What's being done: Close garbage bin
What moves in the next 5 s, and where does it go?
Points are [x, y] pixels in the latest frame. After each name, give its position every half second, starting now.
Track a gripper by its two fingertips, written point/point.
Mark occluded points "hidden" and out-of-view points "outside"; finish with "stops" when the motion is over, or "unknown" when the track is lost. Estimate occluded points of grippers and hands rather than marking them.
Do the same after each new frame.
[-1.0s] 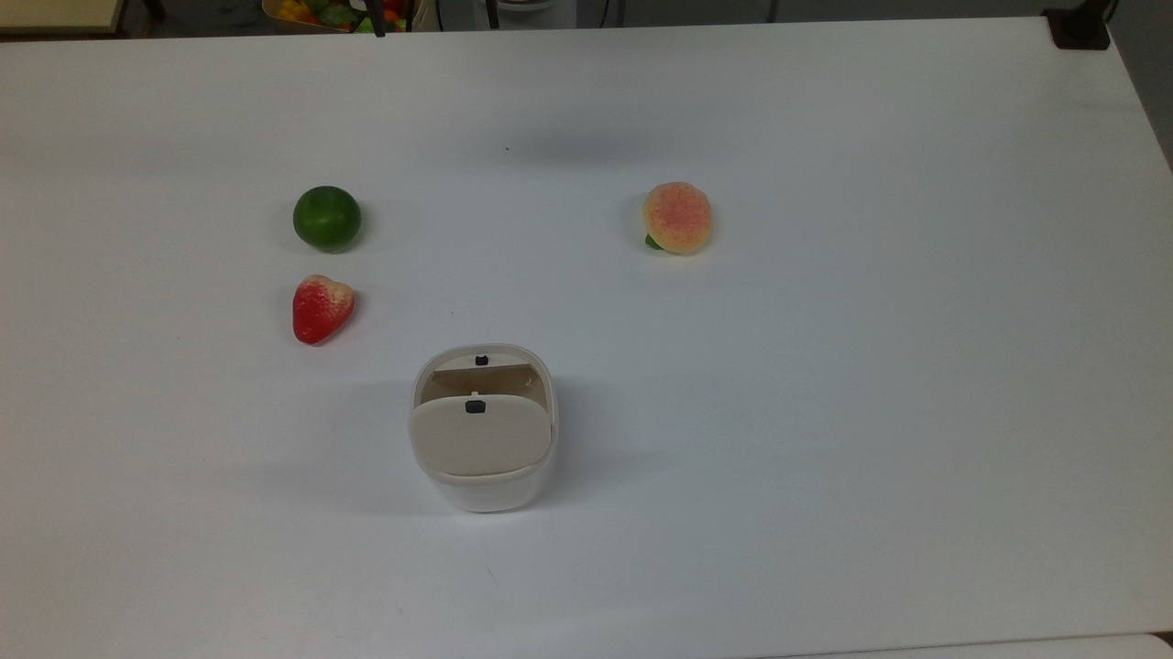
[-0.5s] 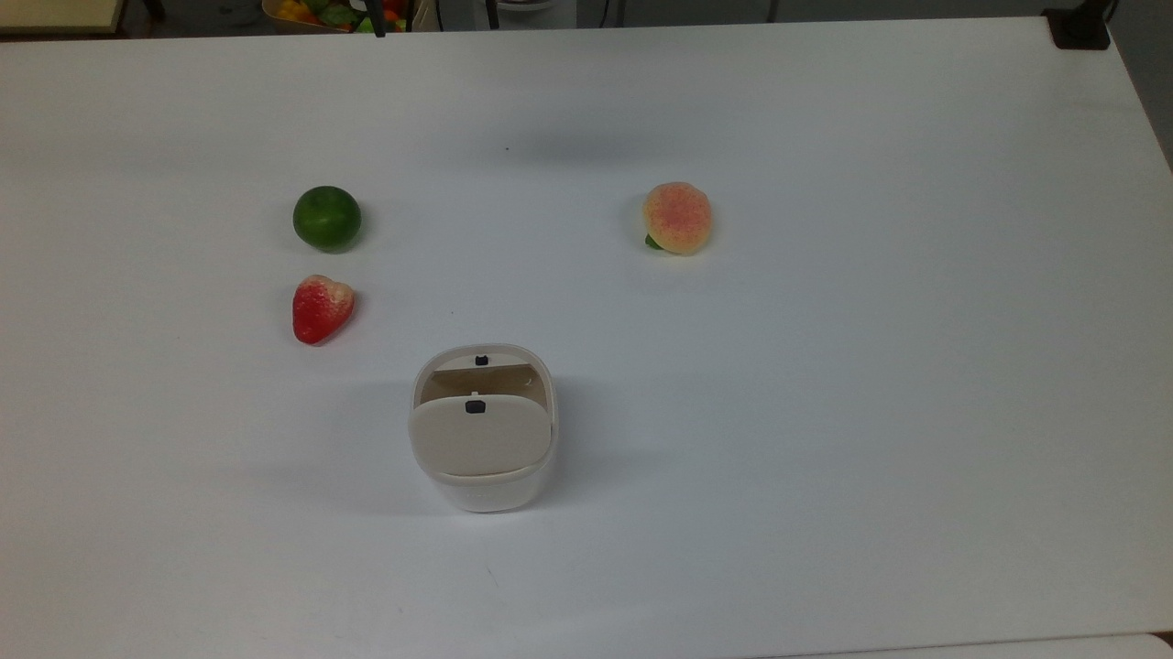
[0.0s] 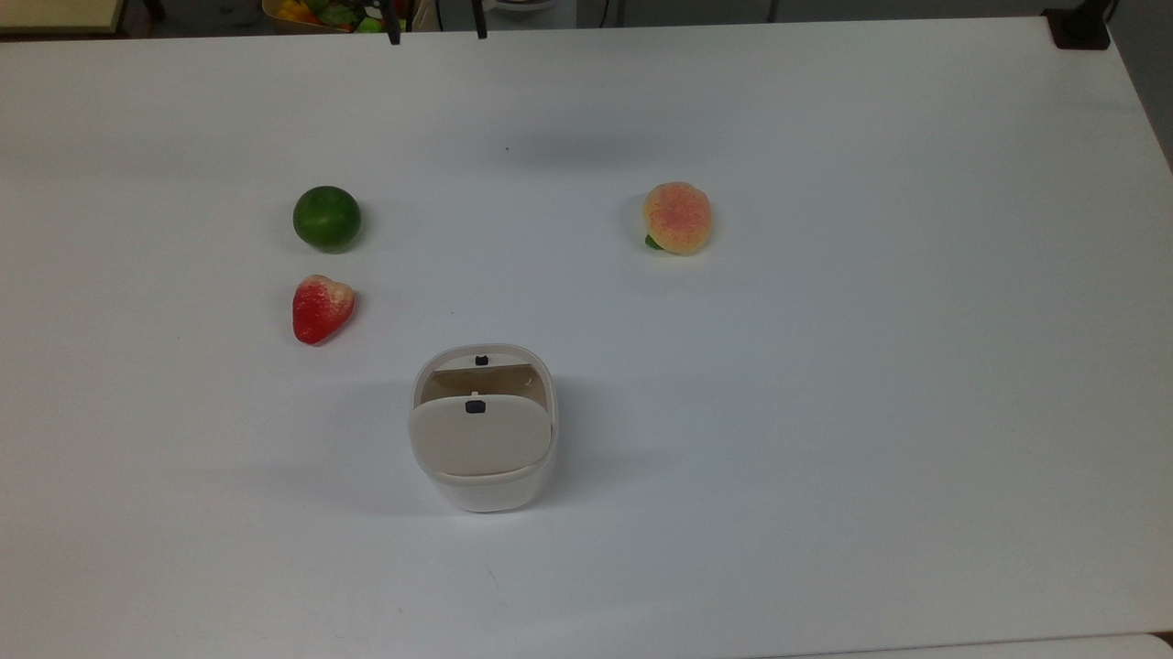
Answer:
gripper: [403, 45]/[479, 39] [433, 59]/[445, 59] [438, 65]/[441, 65] [428, 87]/[429, 87] [412, 124]/[414, 124] [388, 201]/[389, 201] [394, 317]/[395, 317] [431, 393]/[432, 393] [457, 418]/[458, 418] [460, 422]/[461, 422] [470, 406]/[471, 406]

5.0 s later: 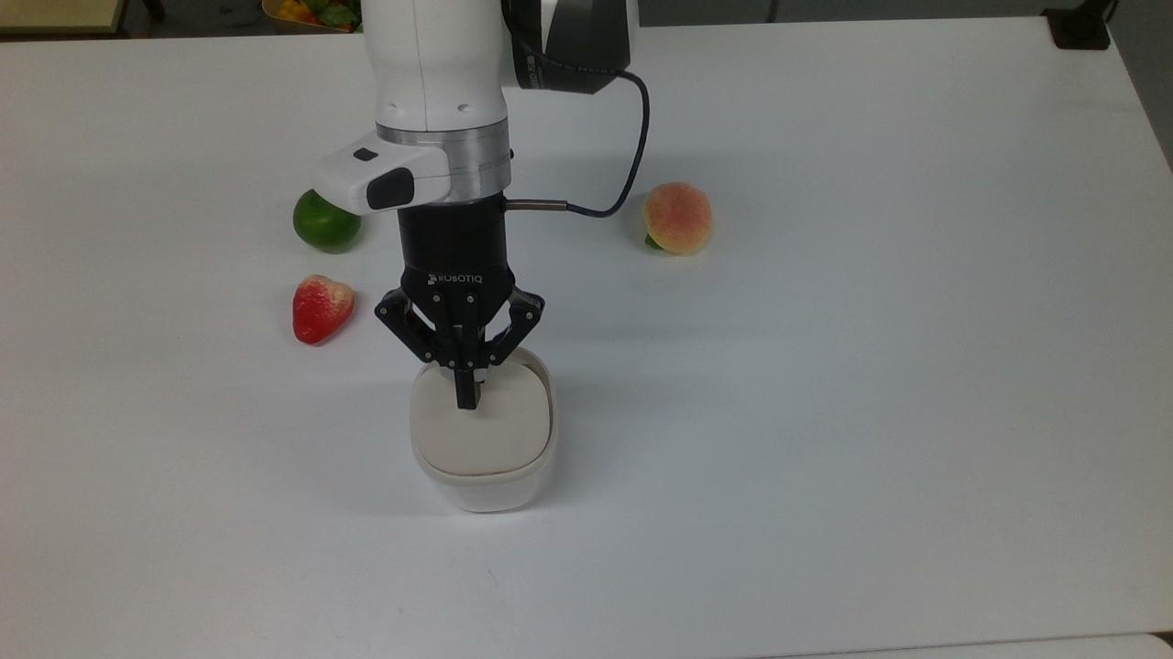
gripper: [470, 405]/[471, 405] [467, 376]/[468, 376] [470, 375]/[470, 375] [476, 373]/[477, 373] [477, 373]/[477, 373] [473, 366]/[474, 366] [469, 278]/[473, 277] [438, 138]/[515, 137] [442, 45]/[541, 47] [442, 23]/[542, 24] [419, 59]/[521, 55]

